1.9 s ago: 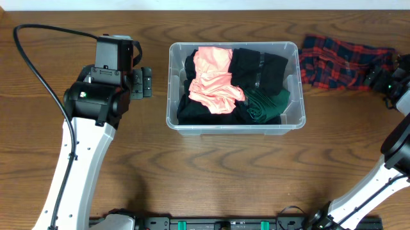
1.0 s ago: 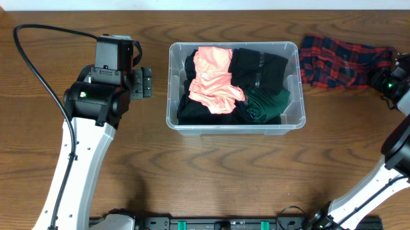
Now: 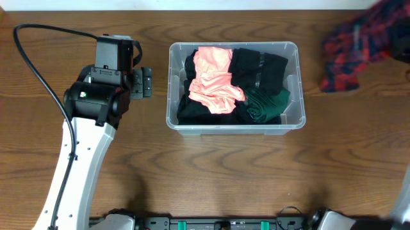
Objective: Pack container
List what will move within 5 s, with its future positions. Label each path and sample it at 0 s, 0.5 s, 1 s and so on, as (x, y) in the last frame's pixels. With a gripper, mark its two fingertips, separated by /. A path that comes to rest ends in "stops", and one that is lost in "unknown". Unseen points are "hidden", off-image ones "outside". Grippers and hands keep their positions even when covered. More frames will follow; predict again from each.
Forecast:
red plaid shirt: (365, 43) (286, 43) (242, 47) (224, 52) (205, 58) (200, 60) (200, 62) (205, 69) (217, 77) (226, 85) (229, 89)
robot's right gripper: (395, 18)/(396, 18) (312, 18)/(313, 18) (228, 19)/(229, 19) (216, 31)/(217, 31) (211, 36)/(212, 36) (214, 40)/(215, 41) (208, 45)/(209, 45) (224, 65)/(225, 65) (246, 74)/(247, 73) (263, 82)/(264, 82) (264, 82)/(291, 77)

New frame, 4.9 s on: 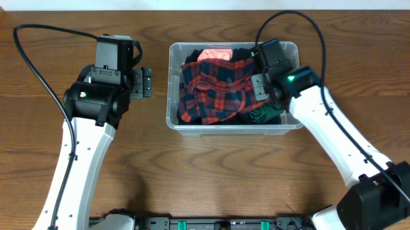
robot's right gripper: (263, 83)/(282, 79) (261, 73)/(293, 65) (222, 71)/(242, 62) (204, 94)/(220, 83) (218, 77)/(238, 65) (248, 75)/(268, 67) (248, 76)/(268, 68) (238, 85)/(259, 76) (232, 103)/(252, 94) (234, 83)/(266, 69) (237, 82)/(269, 67)

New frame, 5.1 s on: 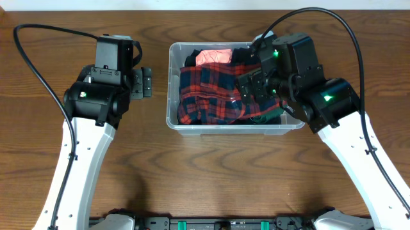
robot's right gripper: (236, 81)/(269, 66) (235, 69)/(269, 51) (260, 88)/(299, 65) (267, 127)/(302, 109) (271, 133)/(307, 118) (280, 131)/(317, 119) (288, 127)/(324, 120) (291, 130)/(326, 126) stops

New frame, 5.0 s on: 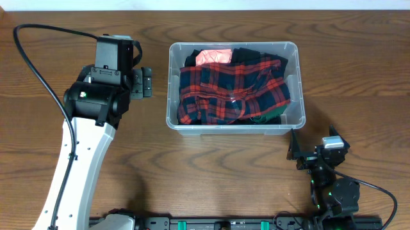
robot's left gripper: (101, 74)/(140, 76) (102, 79)/(140, 81) (124, 106)/(158, 109) (134, 119)/(164, 120) (136, 132)/(166, 133) (136, 134)/(165, 136) (128, 136)/(158, 136) (123, 130)/(155, 131) (116, 128)/(150, 130) stops

